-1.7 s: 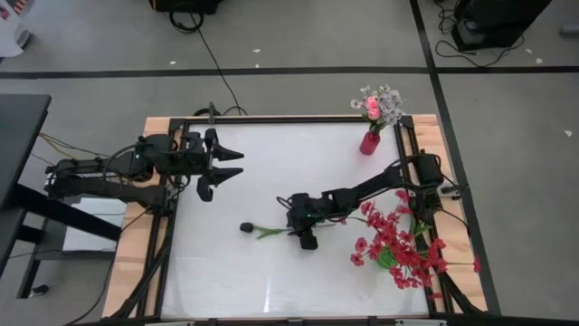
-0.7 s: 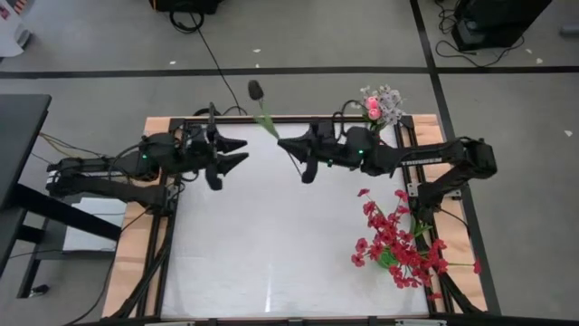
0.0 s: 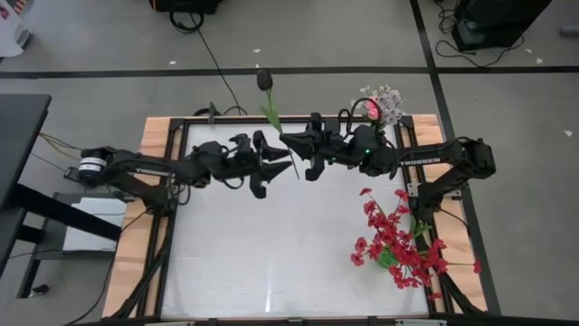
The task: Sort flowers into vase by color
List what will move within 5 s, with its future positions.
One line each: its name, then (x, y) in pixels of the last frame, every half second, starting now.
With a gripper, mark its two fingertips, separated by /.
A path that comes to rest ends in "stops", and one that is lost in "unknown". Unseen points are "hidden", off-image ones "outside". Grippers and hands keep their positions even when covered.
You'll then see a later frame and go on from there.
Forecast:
black tulip with green stem: (275, 121) (282, 132) (298, 137) (329, 133) (360, 129) (400, 139) (423, 157) (417, 181) (421, 193) (417, 205) (417, 218)
robot's left gripper: (291, 152)/(292, 162) (296, 158)/(296, 158) (293, 176)/(293, 176) (281, 165)/(281, 172) (250, 157)/(250, 168) (236, 153)/(235, 163) stops
robot's right gripper: (282, 135)/(282, 135) (280, 145)/(280, 143) (281, 158)/(280, 151) (293, 145)/(293, 144) (343, 135)/(343, 134) (388, 145)/(388, 144) (418, 169)/(418, 168) (408, 196)/(408, 195) (416, 209)/(415, 208) (412, 220)/(411, 219) (413, 226)/(409, 224)

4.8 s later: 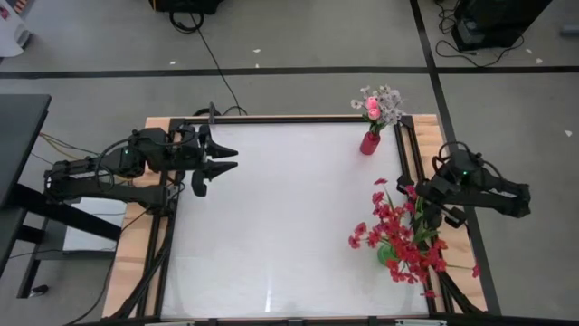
black tulip with green stem: (416, 214) (418, 224) (421, 235) (426, 238) stops
robot's left gripper: (238, 154)/(237, 164) (238, 154)/(237, 164) (238, 154)/(237, 164) (238, 154)/(237, 164) (238, 154)/(237, 164) (238, 154)/(237, 164) (237, 148)/(238, 161) (236, 139)/(238, 152) (238, 142)/(239, 154) (239, 138)/(240, 150) (248, 151)/(249, 158)
robot's right gripper: (413, 225)/(411, 224) (419, 228)/(408, 221) (426, 222)/(409, 214) (422, 229)/(406, 221) (429, 217)/(415, 205) (431, 171)/(425, 154) (447, 144)/(447, 143) (400, 147)/(400, 147) (398, 141)/(398, 141) (399, 143)/(399, 143) (381, 161)/(381, 161)

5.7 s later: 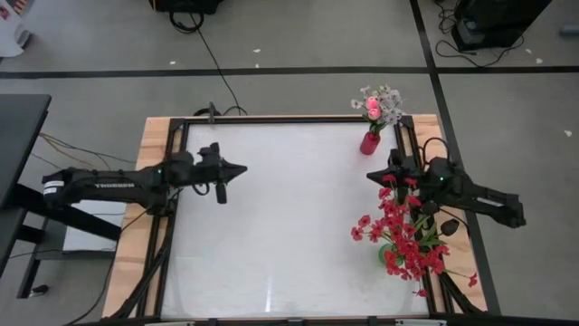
robot's left gripper: (248, 169)/(248, 170) (236, 170)/(236, 170) (232, 174)/(232, 174) (223, 176)/(223, 176) stops
robot's right gripper: (367, 175)/(367, 175) (360, 182)/(360, 182) (359, 181)/(359, 181) (359, 183)/(359, 183) stops

